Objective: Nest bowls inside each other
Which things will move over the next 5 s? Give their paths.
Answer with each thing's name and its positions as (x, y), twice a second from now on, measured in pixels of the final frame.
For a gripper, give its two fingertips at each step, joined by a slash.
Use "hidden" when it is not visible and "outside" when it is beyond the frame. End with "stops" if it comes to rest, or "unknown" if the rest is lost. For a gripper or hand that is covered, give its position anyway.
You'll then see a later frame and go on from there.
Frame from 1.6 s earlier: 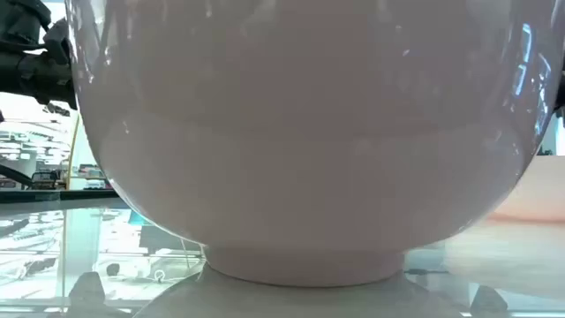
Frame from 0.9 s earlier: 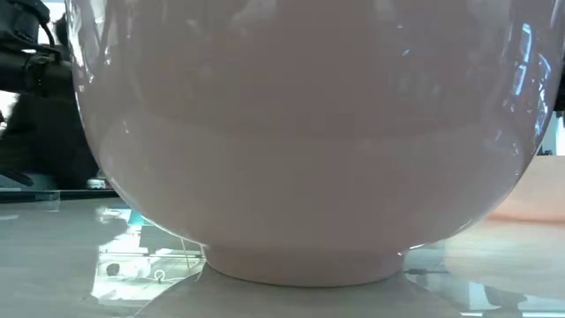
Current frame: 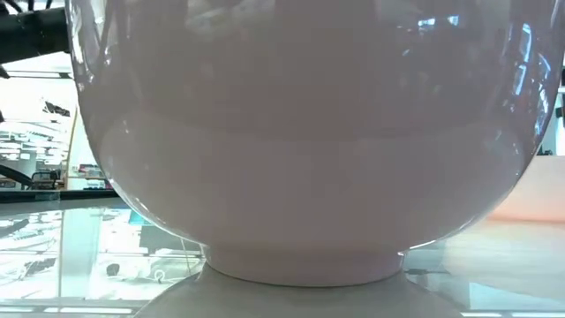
pink bowl: (315, 102) (315, 102) (315, 102) (315, 102) (315, 102) (315, 102) (315, 102) (313, 102) (270, 119) (273, 127) (275, 133)
peach bowl: (537, 188) (537, 188) (537, 188) (524, 187) (492, 183) hidden hidden hidden hidden hidden (272, 102)
left gripper: outside outside outside (137, 49)/(154, 24) (137, 49)/(151, 28) (137, 49)/(150, 31) (137, 49)/(146, 37) (132, 51)/(141, 40) (132, 57)/(141, 46) (169, 57)/(183, 42) (201, 57)/(218, 39)

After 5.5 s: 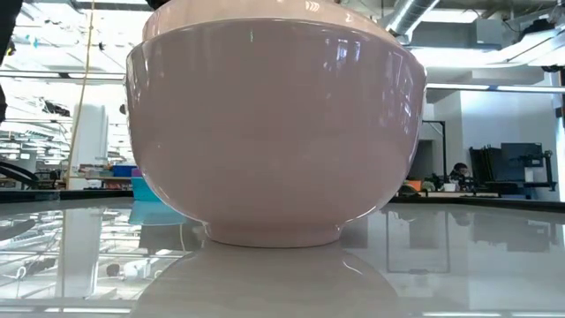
pink bowl: (275, 133) (275, 133) (273, 129) (270, 122) (295, 149) (290, 154) stops
peach bowl: (272, 102) (272, 102) (270, 99) (269, 98) (294, 130) (288, 138) stops
gray-beige bowl: hidden hidden hidden (268, 65) (294, 100) (286, 119) stops
left gripper: (212, 53)/(230, 35) (212, 40)/(230, 26) outside outside (256, 48)/(268, 40) (269, 55)/(282, 49) outside outside outside outside outside
right gripper: outside outside outside outside outside (337, 80)/(353, 83) (325, 84)/(344, 88) outside outside outside outside

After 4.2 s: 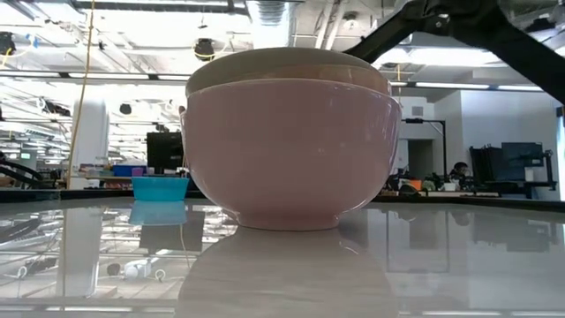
gray-beige bowl: (286, 119) (286, 119) (286, 119) (286, 120) (287, 126) (287, 131) stops
teal plastic bowl: (160, 189) (160, 189) (160, 189) (160, 189) (160, 189) (160, 189) (160, 189) (174, 156) (198, 108) (225, 90) (251, 72)
left gripper: outside outside outside (146, 86)/(158, 80) (151, 102)/(162, 94) (156, 148)/(171, 142) (163, 182)/(172, 178) (172, 152)/(179, 147) (185, 103)/(197, 98) (212, 95)/(228, 88) (240, 87)/(259, 79)

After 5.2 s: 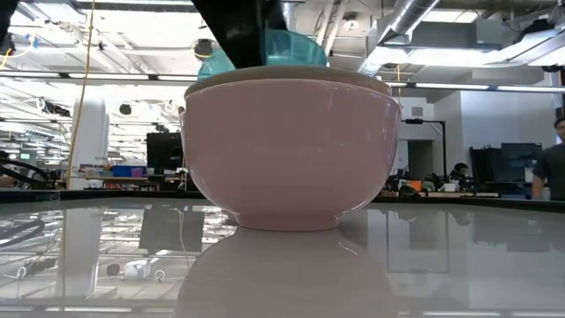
left gripper: (251, 84)/(272, 75) outside outside outside outside (154, 36)/(156, 6) (152, 46)/(155, 18) (146, 63)/(148, 38) (131, 71)/(131, 48) (125, 80)/(127, 59) (129, 94)/(131, 74)
right gripper: outside outside outside (455, 11)/(468, 2) (370, 33)/(378, 26) (346, 73)/(350, 61) (342, 88)/(347, 78) (362, 58)/(367, 41) (411, 61)/(417, 46) (438, 55)/(446, 42) (442, 82)/(451, 71)

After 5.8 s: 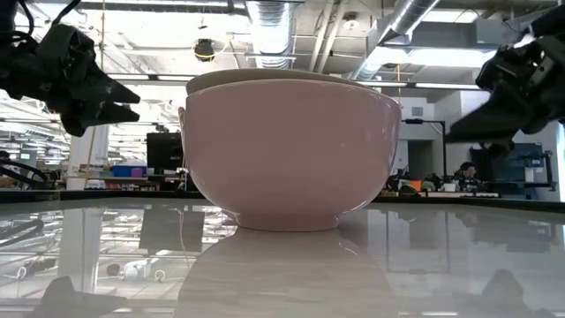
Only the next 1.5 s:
right gripper: (441, 140)/(449, 129) (443, 147)/(450, 136) (445, 153)/(451, 143) (447, 159)/(452, 148)

